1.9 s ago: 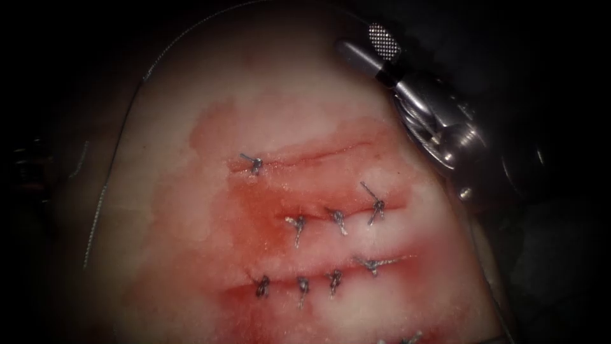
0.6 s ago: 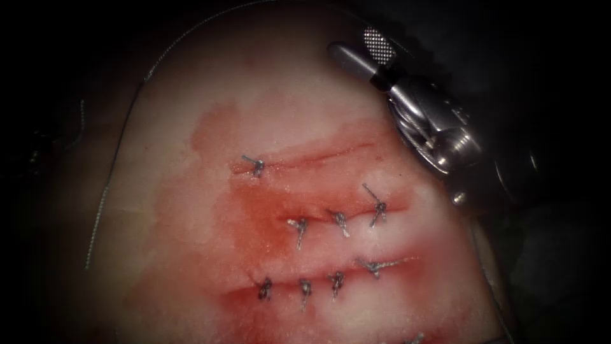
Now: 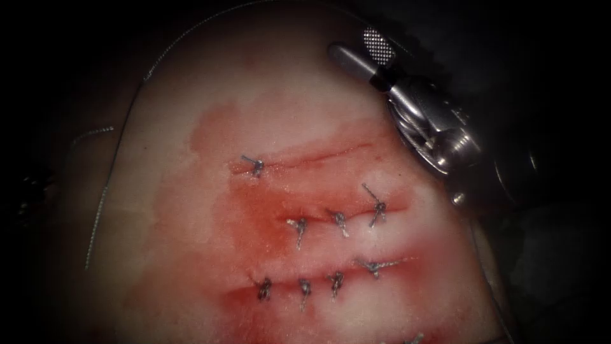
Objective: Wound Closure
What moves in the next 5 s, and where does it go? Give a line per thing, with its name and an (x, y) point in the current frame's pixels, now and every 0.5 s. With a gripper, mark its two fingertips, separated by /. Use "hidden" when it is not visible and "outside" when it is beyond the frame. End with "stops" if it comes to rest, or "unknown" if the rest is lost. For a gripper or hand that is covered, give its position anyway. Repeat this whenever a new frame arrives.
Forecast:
long braided suture thread: (210, 63) (210, 63) (210, 63) (210, 63) (210, 63) (210, 63) (210, 63) (210, 63) (210, 63) (215, 63) (339, 153)
left gripper: (69, 182)/(52, 150) (117, 54)/(86, 24) (249, 119)/(221, 55) (265, 129)/(239, 83) (273, 143)/(250, 97) (274, 147)/(251, 100) (276, 150)/(253, 103) (278, 154)/(256, 107) (281, 157)/(260, 109) (282, 158)/(260, 111) (284, 161)/(264, 115)
right gripper: (330, 47)/(368, 27) (380, 19)/(419, 4) (500, 87)/(523, 73) (549, 189)/(564, 181) (552, 314)/(564, 306) (495, 308)/(507, 299) (484, 306)/(492, 295) (483, 303)/(490, 294) (482, 308)/(488, 301) (498, 295)/(500, 290) (524, 239)/(525, 234)

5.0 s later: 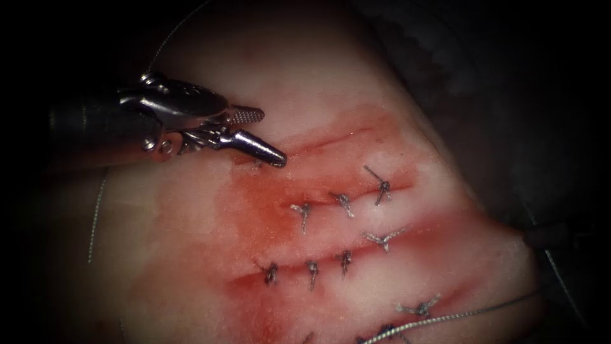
long braided suture thread: (339, 153) (291, 124) (291, 124) (291, 124) (296, 127) (325, 144) (372, 171) (367, 172) (349, 165) (330, 159) (308, 178)
left gripper: (284, 161)/(264, 115) (285, 161)/(264, 115) (285, 161)/(264, 115) (284, 163)/(264, 116) (284, 166)/(264, 119) (288, 173)/(269, 125) (306, 202)/(292, 153) (322, 209)/(311, 172) (337, 211)/(328, 189) (353, 214)/(346, 206) outside
right gripper: (524, 239)/(525, 234) (508, 256)/(516, 247) (478, 283)/(487, 277) (485, 285)/(489, 280) (492, 280)/(494, 275) (480, 229)/(481, 224) (381, 62)/(382, 57) outside outside outside outside

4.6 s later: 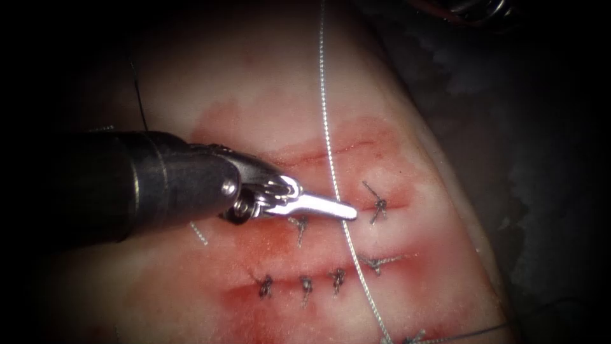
long braided suture thread: (327, 158) (303, 183) (280, 209) (320, 207) (401, 183) (401, 187) (402, 188) (406, 186) (374, 186) (342, 186) (338, 169)
right gripper: outside outside outside (373, 260)/(377, 232) (446, 300)/(447, 261) (446, 319)/(446, 275) (420, 316)/(424, 288) (414, 316)/(416, 305) outside outside outside

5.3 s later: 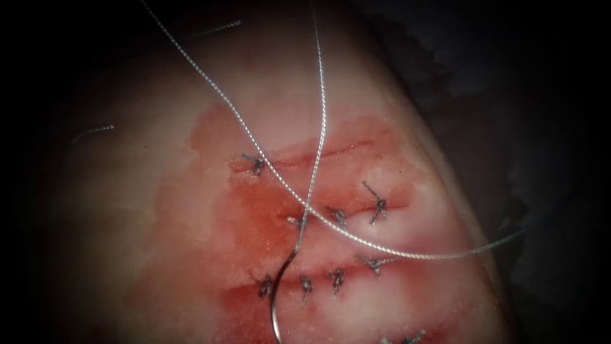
curved suture needle: (279, 296) (262, 306) (254, 311) (254, 311) (256, 312) (259, 313) (262, 313) (261, 284) (258, 231) (252, 219) (249, 218)
long braided suture thread: (329, 158) (329, 174) (329, 153) (329, 153) (326, 155) (323, 156) (320, 158) (305, 165) (285, 148) stops
left gripper: outside (155, 40)/(143, 19) (133, 96)/(113, 50) (162, 148)/(140, 91) (190, 202)/(174, 162) (217, 256)/(209, 233) (239, 299)/(237, 291) (216, 249)/(219, 242) (199, 196)/(202, 187) (199, 173)/(198, 171) (233, 233)/(228, 236)
right gripper: outside (403, 3)/(406, 0) (359, 22)/(372, 6) (397, 8)/(420, 0) (377, 6)/(407, 0) (356, 4)/(395, 0) (335, 4)/(381, 0) (323, 12)/(373, 1) (313, 23)/(359, 8) (302, 32)/(351, 16) (291, 38)/(344, 23)

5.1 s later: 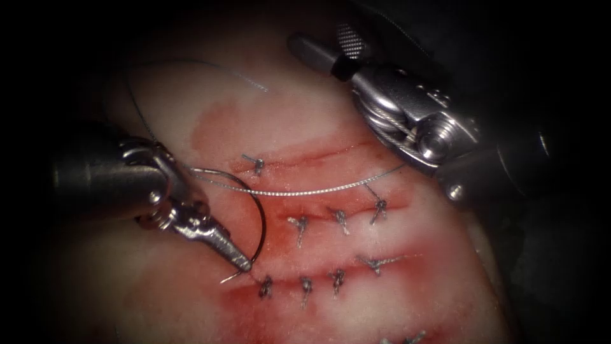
curved suture needle: (249, 218) (250, 221) (264, 216) (183, 147) (216, 118) (211, 132) (208, 140) (203, 143) (199, 148) (216, 144) (260, 128)
long braided suture thread: (282, 148) (274, 152) (320, 162) (296, 177) (305, 172) (316, 182) (322, 188) (325, 190) (325, 191) (331, 190) (347, 187)
left gripper: (249, 269)/(243, 270) (278, 267)/(266, 263) (273, 255)/(269, 258) (193, 186)/(189, 191) (229, 156)/(225, 160) (221, 168)/(217, 172) (216, 174)/(212, 178) (210, 176)/(207, 180) (204, 179)/(198, 187) (204, 158)/(195, 167) (204, 99)/(198, 99)
right gripper: (289, 39)/(343, 24) (281, 50)/(333, 33) (277, 53)/(329, 37) (273, 55)/(325, 37) (262, 85)/(309, 58) (224, 106)/(261, 84) (202, 113)/(233, 92) (195, 116)/(223, 94) (196, 117)/(222, 98) (218, 96)/(237, 82) (259, 63)/(267, 53)

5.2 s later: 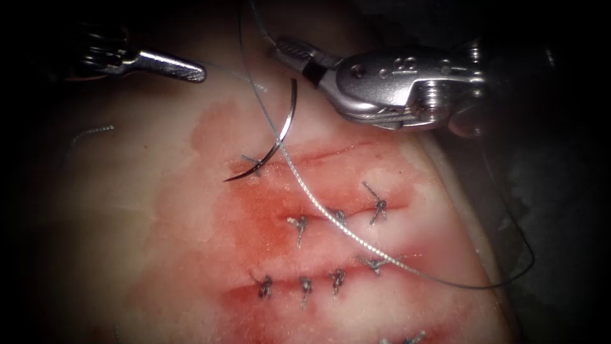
curved suture needle: (278, 121) hidden hidden hidden hidden (302, 127) (319, 104) (328, 82) (308, 86) (291, 98) (291, 107)
long braided suture thread: (353, 186) (375, 154) (397, 123) (406, 113) (406, 118) (406, 122) (403, 119) (401, 115) (399, 113) (390, 107) (382, 107)
left gripper: (204, 75)/(200, 72) (236, 95)/(217, 80) (267, 114)/(235, 88) (278, 125)/(246, 101) (274, 131)/(253, 116) (271, 136)/(261, 131) (271, 146)/(266, 141) (287, 160)/(283, 153) (314, 176)/(311, 171) (315, 191)/(311, 184) (310, 194)/(306, 188)
right gripper: (275, 50)/(280, 41) outside outside outside outside (300, 68)/(305, 55) (323, 50)/(326, 38) (336, 36)/(338, 23) (309, 46)/(311, 33) (281, 63)/(282, 50) (276, 76)/(277, 65)

